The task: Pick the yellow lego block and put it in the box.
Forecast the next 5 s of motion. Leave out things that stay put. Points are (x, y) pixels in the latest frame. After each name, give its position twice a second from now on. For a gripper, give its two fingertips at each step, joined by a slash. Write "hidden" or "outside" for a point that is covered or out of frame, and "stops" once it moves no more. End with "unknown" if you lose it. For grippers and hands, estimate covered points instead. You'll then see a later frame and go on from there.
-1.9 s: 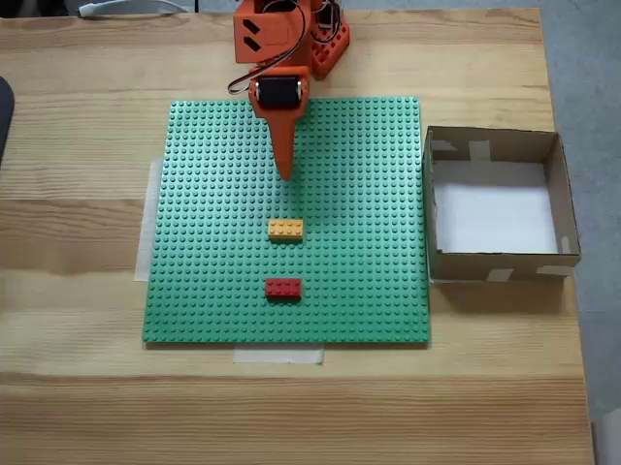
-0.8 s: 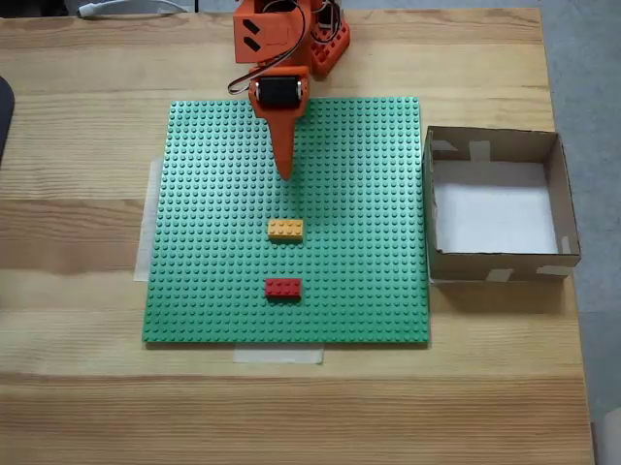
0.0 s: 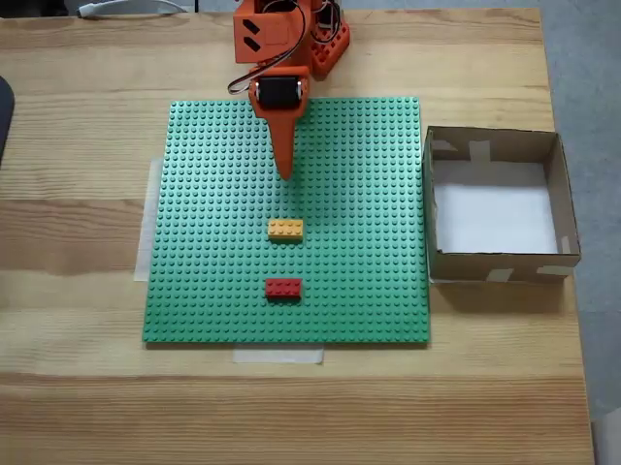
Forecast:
orange robot gripper: (285, 178)/(285, 175) (285, 178)/(285, 175) (285, 178)/(285, 175) (285, 178)/(285, 175) (285, 178)/(285, 175) (285, 178)/(285, 176) (285, 178)/(285, 175) (286, 171)/(286, 168) (281, 184)/(281, 176) (274, 219)/(276, 193) (272, 235)/(275, 202)

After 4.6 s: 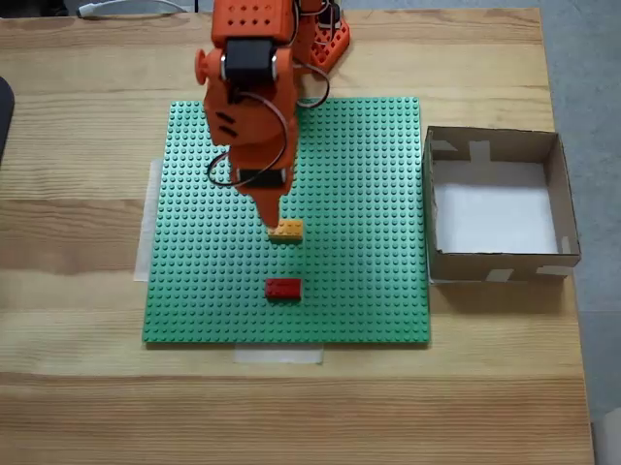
orange robot gripper: (273, 227)/(275, 197) (272, 237)/(275, 203) (272, 247)/(275, 210) (276, 254)/(278, 216) (280, 261)/(283, 222) (287, 265)/(288, 225) (287, 264)/(288, 225) (286, 263)/(287, 224) (288, 262)/(289, 222) (287, 256)/(288, 219) (285, 250)/(286, 214)

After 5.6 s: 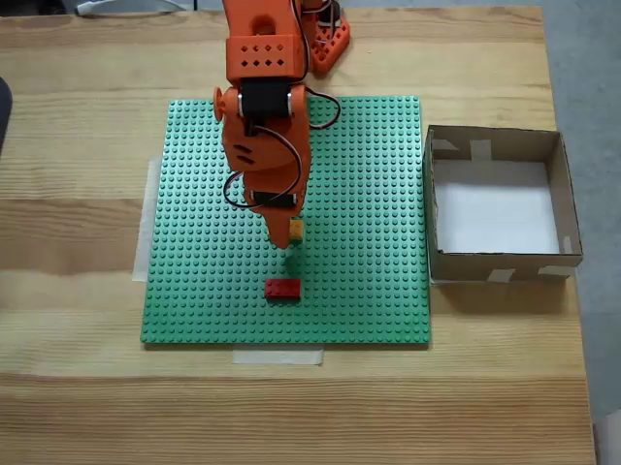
yellow lego block: (285, 230) (285, 229) (285, 226) (284, 222) (287, 215) (295, 206) (292, 206) (293, 220) stops
orange robot gripper: (281, 247)/(283, 213) (282, 246)/(283, 213) (283, 234)/(283, 216) (281, 230)/(282, 214) (284, 223)/(285, 206) (293, 213)/(292, 197) (291, 211)/(290, 194) (291, 218)/(289, 197) (297, 229)/(292, 207) (300, 233)/(291, 211) (299, 233)/(290, 212)

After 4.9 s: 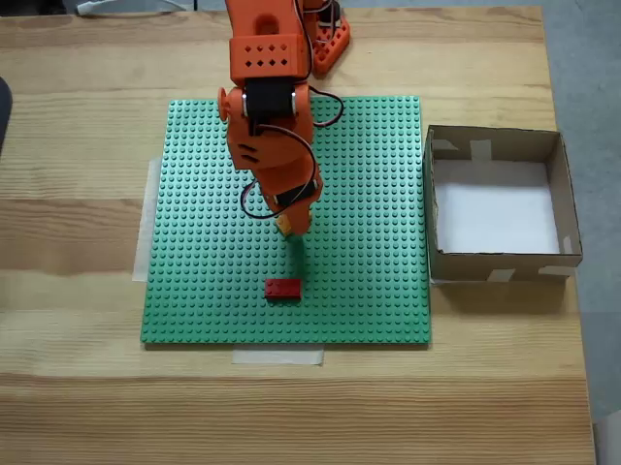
yellow lego block: (293, 220) (294, 221) (305, 213) (369, 175) (455, 135) (494, 178) (505, 205) (515, 225) stops
orange robot gripper: (300, 233)/(290, 212) (298, 232)/(290, 213) (309, 223)/(301, 205) (378, 182)/(366, 167) (469, 138)/(448, 127) (507, 185)/(488, 172) (519, 213)/(498, 201) (540, 221)/(502, 200) (466, 183)/(441, 161) (397, 175)/(381, 158) (329, 175)/(322, 165)

